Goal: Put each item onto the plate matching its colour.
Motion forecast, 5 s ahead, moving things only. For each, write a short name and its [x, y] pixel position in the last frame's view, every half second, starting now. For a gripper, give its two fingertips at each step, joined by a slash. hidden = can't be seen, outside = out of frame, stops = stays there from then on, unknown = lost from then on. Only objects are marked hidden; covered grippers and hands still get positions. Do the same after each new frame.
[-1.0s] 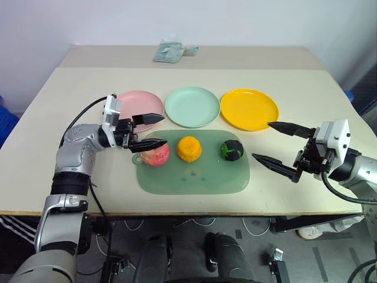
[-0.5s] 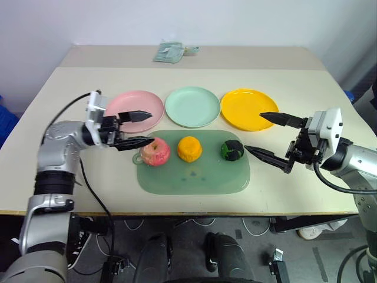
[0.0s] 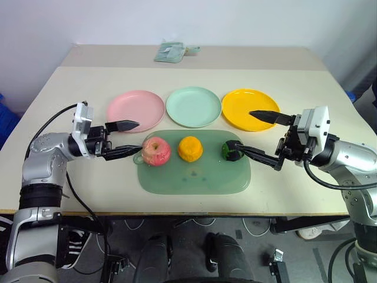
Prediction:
red apple: [156, 152] [156, 152] [158, 150] [154, 134] [128, 102] [132, 113] [132, 113] [132, 113] [132, 113] [131, 113] [127, 114]
left gripper: [140, 124]/[143, 147] [150, 128]/[154, 153] [160, 134]/[164, 157] [151, 119]/[161, 138] [123, 91]/[140, 101] [123, 90]/[144, 100] [133, 99]/[145, 114] [145, 114]/[148, 135] [136, 125]/[140, 147] stops
right gripper: [249, 113]/[234, 144] [244, 124]/[232, 156] [245, 122]/[232, 155] [246, 114]/[230, 146] [245, 81]/[222, 108] [244, 88]/[223, 117] [240, 93]/[220, 121] [235, 99]/[217, 127] [194, 121]/[181, 145] [192, 135]/[180, 157] [193, 133]/[180, 154]

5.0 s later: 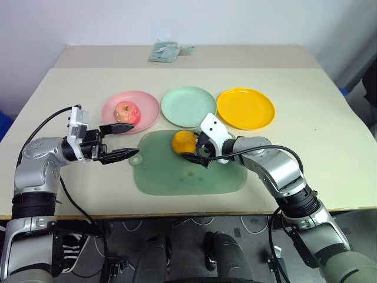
yellow-orange fruit: [185, 143] [182, 146] [181, 146] [202, 114] [242, 109] [252, 110] stops
green and black ball: hidden hidden hidden [230, 150] [227, 149] [229, 150] [230, 150] [230, 150] [224, 142] [209, 120] [198, 117]
left gripper: [135, 126]/[140, 150] [135, 125]/[140, 149] [135, 124]/[141, 148] [136, 115]/[144, 137] [141, 109]/[153, 128] [142, 117]/[147, 139] [143, 121]/[147, 144] [143, 121]/[147, 144] [139, 118]/[146, 140] [136, 114]/[145, 134] [139, 115]/[146, 137]
right gripper: [193, 133]/[180, 154] [182, 129]/[168, 149] [181, 134]/[169, 153] [203, 104]/[190, 119] [240, 96]/[229, 107] [239, 104]/[226, 122] [232, 127]/[220, 149] [228, 139]/[222, 157] [219, 133]/[217, 147] [217, 120]/[214, 138] [228, 131]/[224, 155]

